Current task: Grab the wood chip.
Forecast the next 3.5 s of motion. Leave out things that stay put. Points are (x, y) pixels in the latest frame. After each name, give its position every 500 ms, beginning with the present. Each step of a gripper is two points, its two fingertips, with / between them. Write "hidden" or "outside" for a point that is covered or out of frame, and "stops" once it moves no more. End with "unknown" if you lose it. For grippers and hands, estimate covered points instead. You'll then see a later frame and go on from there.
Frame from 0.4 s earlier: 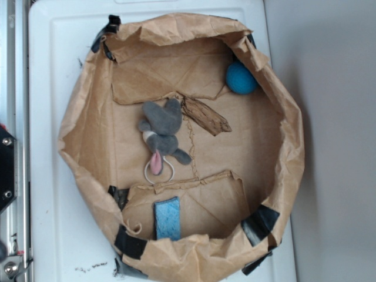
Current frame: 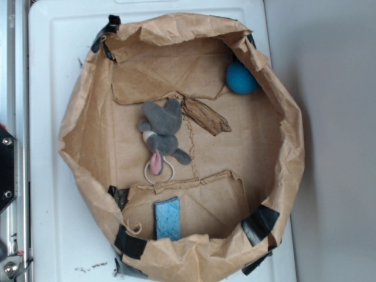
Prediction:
robot's right gripper: outside outside/(14, 201) (44, 107)/(52, 201) (210, 95)/(176, 160) (214, 104)/(181, 151) (212, 123)/(182, 166) (207, 137)/(180, 180) (209, 144)/(190, 174)

